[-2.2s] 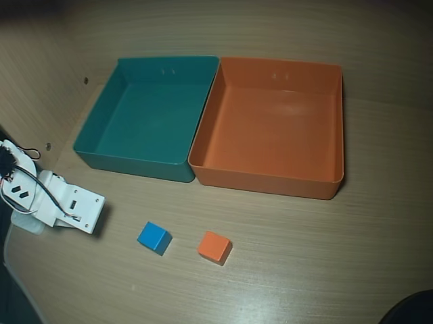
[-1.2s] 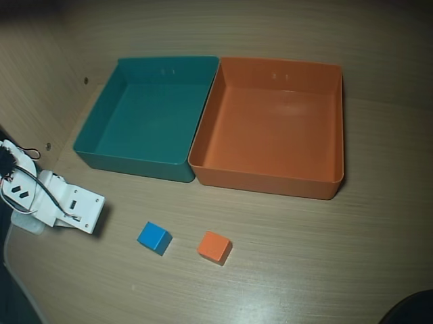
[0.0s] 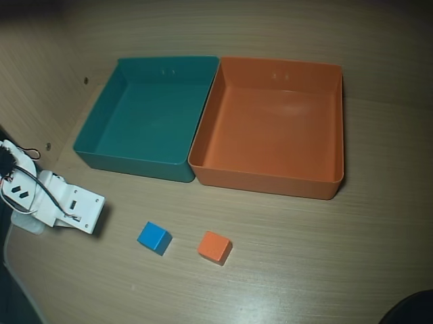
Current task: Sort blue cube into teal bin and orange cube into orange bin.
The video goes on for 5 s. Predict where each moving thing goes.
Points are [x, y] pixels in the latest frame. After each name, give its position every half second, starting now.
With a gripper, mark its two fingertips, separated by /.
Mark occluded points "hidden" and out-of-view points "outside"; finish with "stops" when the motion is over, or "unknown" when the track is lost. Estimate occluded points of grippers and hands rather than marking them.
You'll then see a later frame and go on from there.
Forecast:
blue cube: [155, 238] [155, 238] [155, 238] [155, 238] [155, 238] [155, 238] [155, 238] hidden hidden hidden [141, 107]
gripper: [85, 229]/[85, 229] [85, 229]/[85, 229] [79, 226]/[86, 215] [94, 225]/[118, 188] [137, 261]/[162, 225] [142, 261]/[165, 227] [142, 262]/[163, 232] [144, 260]/[154, 246] [158, 183]/[165, 163] [153, 103]/[151, 91] [146, 120]/[143, 110]

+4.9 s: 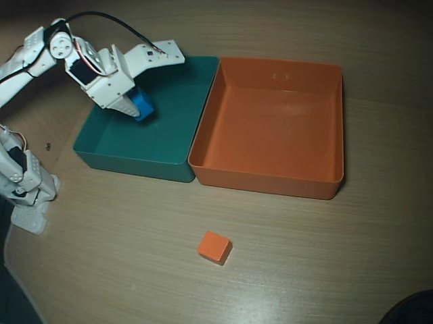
blue cube: [140, 105] [143, 114] [147, 123] [150, 131] [150, 131] [150, 131] [150, 131] [150, 131] [150, 131] hidden hidden
orange cube: [215, 248] [215, 248] [215, 248] [215, 248] [215, 248] hidden hidden hidden hidden [210, 163] [221, 132]
gripper: [145, 116]/[142, 105] [149, 119]/[145, 105] [150, 121]/[146, 100] [160, 113]/[160, 95] [160, 198]/[178, 157] [220, 271]/[243, 224] [222, 282]/[242, 243] [222, 276]/[239, 239] [223, 276]/[231, 260] [232, 245]/[241, 223] [236, 137]/[238, 117]

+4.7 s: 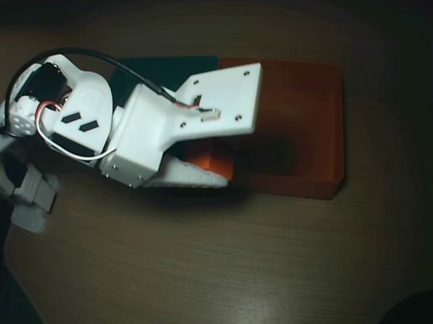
orange cube: [210, 163] [227, 112] [248, 93] [265, 119] [267, 136] [269, 140] stops
gripper: [231, 184]/[237, 160] [237, 106]/[237, 86] [277, 107]/[274, 91] [286, 124]/[283, 109] [285, 125]/[278, 95] [284, 125]/[284, 123] [285, 121]/[285, 121] [230, 135]/[230, 134] [127, 198]/[127, 197] [97, 213]/[97, 213] [102, 223]/[103, 223]

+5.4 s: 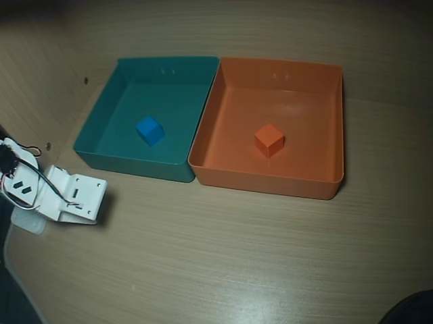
gripper: [96, 225]/[97, 224] [87, 225]/[88, 224] stops

